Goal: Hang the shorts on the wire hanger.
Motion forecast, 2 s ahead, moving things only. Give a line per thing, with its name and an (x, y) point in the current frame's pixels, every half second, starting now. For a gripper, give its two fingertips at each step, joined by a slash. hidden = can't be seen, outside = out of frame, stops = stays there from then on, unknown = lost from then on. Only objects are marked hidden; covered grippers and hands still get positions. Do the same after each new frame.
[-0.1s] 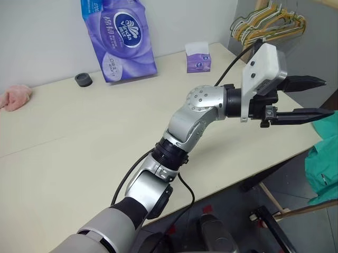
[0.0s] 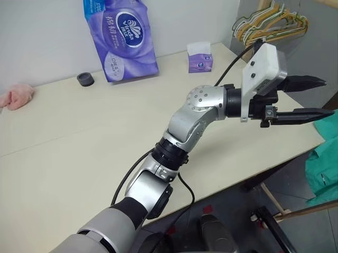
green shorts: (325, 158) (326, 164) (327, 161) (328, 170) (333, 198)
left gripper: (326, 83)/(334, 112) (323, 84)/(332, 113) (287, 90)/(297, 114) (184, 108)/(199, 118) (106, 123)/(129, 122)
right gripper: outside outside outside (274, 87)/(293, 80) (204, 115)/(226, 103)

